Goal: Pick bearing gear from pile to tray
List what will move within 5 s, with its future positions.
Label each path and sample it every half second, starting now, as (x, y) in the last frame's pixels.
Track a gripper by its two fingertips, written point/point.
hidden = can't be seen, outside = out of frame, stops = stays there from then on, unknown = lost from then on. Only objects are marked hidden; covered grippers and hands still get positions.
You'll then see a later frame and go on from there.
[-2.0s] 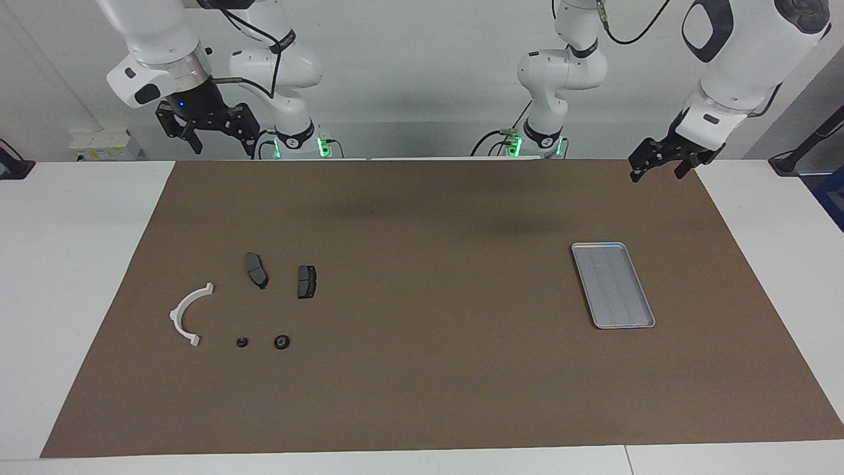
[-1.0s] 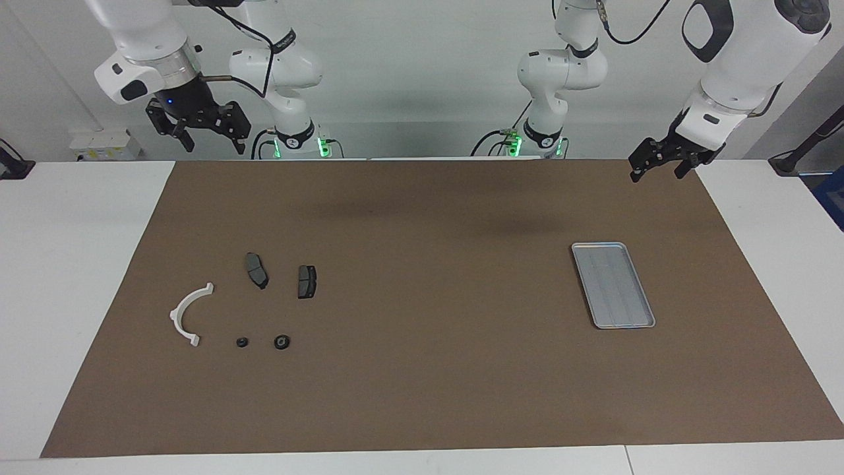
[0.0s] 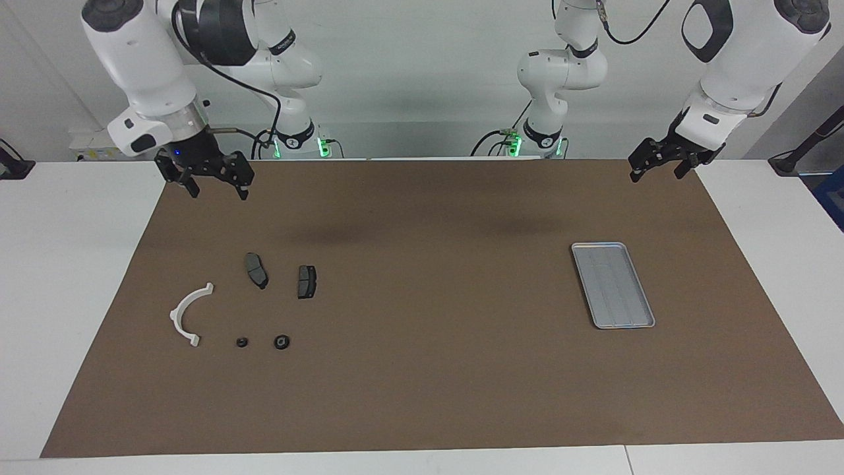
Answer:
larger black bearing gear: (281, 342) (281, 342) (281, 342) (281, 342) (281, 343) (282, 344) (284, 339) (298, 309) (361, 262) (449, 248) (468, 264)
robot's right gripper: (198, 196)/(243, 199) (235, 284)/(275, 287) (259, 324)/(295, 332) (269, 337)/(303, 349) (271, 342)/(298, 351) (273, 348)/(286, 353) (274, 348)/(286, 352) (268, 314)/(282, 318) (351, 258)/(364, 265) (435, 243)/(446, 250) (461, 266)/(471, 273)

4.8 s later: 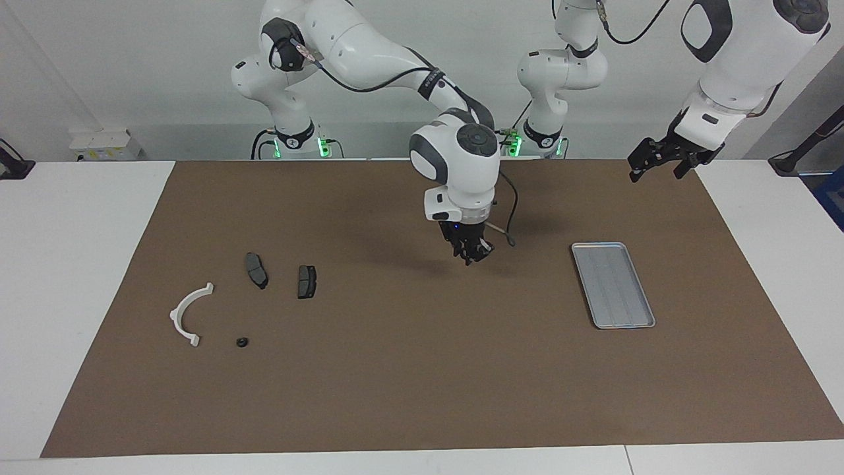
larger black bearing gear: (471, 256) (461, 281) (458, 280) (458, 280) (458, 280) (458, 280) (458, 280) (458, 280) (458, 280) (469, 281) (565, 273)
smaller black bearing gear: (241, 342) (241, 342) (241, 342) (241, 342) (241, 342) (241, 342) (241, 342) (241, 342) (241, 342) (241, 342) (250, 324)
robot's left gripper: (636, 178)/(677, 175) (633, 179)/(674, 175) (640, 176)/(681, 172) (607, 190)/(647, 186) (479, 240)/(515, 235) (440, 273)/(472, 268) (439, 277)/(472, 272) (441, 279)/(474, 274) (444, 281)/(472, 277) (460, 283)/(472, 281) (565, 271)/(579, 269)
robot's right gripper: (457, 256)/(467, 264) (451, 282)/(461, 289) (443, 281)/(457, 292) (366, 280)/(399, 300) (244, 304)/(285, 313) (214, 325)/(254, 328) (216, 332)/(250, 338) (221, 337)/(255, 343) (232, 342)/(249, 346) (236, 343)/(245, 345) (239, 325)/(249, 327)

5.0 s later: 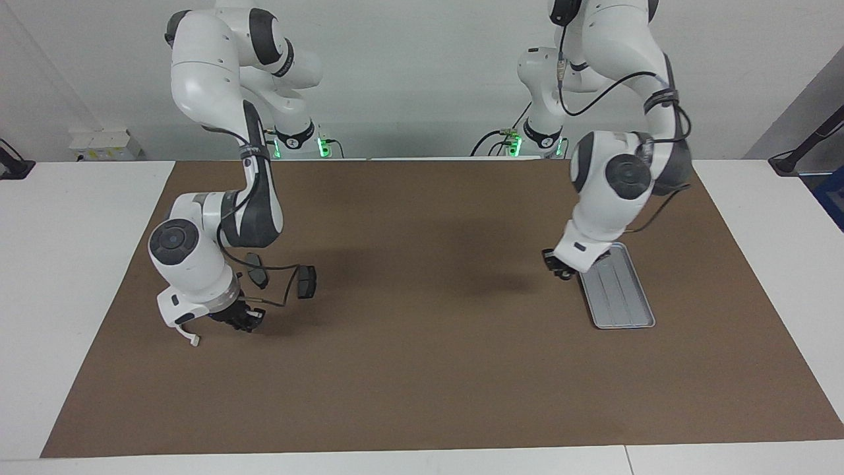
larger black bearing gear: (563, 273) (599, 265) stops
smaller black bearing gear: (247, 326) (314, 277) (402, 263) (441, 274) (440, 284) stops
robot's left gripper: (558, 273)/(572, 271) (602, 263)/(615, 263) (592, 261)/(604, 262) (594, 261)/(606, 262) (593, 260)/(611, 261) (578, 262)/(614, 262) (523, 267)/(558, 261) (438, 273)/(472, 266) (420, 280)/(453, 273) (429, 290)/(459, 283) (426, 289)/(456, 282)
robot's right gripper: (239, 327)/(249, 329) (293, 279)/(303, 282) (390, 264)/(399, 268) (435, 274)/(443, 279) (433, 286)/(441, 290) (426, 285)/(442, 295) (354, 282)/(389, 299) (260, 277)/(303, 284) (226, 273)/(271, 273) (210, 263)/(256, 265) (194, 199)/(242, 200)

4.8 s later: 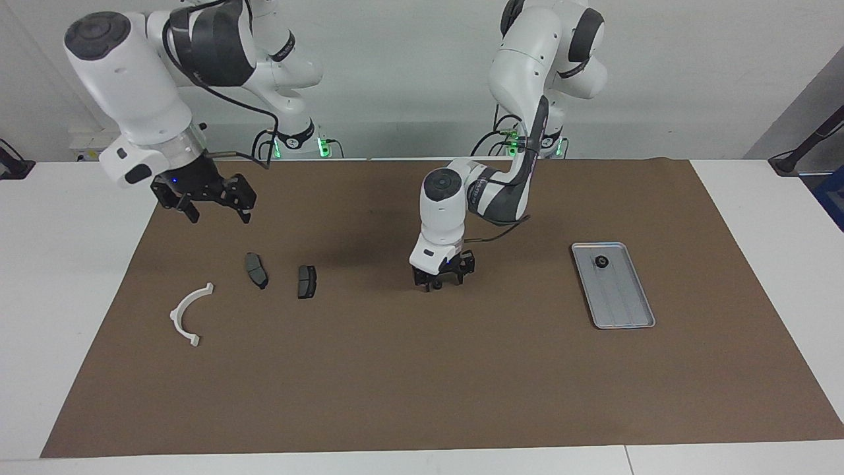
smaller black bearing gear: (437, 285) (438, 286) (459, 285) (548, 279) (612, 272) stops
robot's left gripper: (428, 290)/(458, 283) (427, 290)/(452, 283) (446, 294)/(455, 291) (560, 279)/(569, 278) (610, 275)/(619, 275) (601, 279)/(609, 279) (606, 280)/(614, 280) (598, 279)/(624, 280) (624, 258)/(662, 257) (655, 219)/(690, 210) (656, 186)/(694, 177)
robot's right gripper: (198, 219)/(245, 219) (183, 178)/(233, 175) (193, 171)/(241, 167) (181, 181)/(232, 179) (180, 185)/(230, 187) (196, 185)/(245, 185) stops

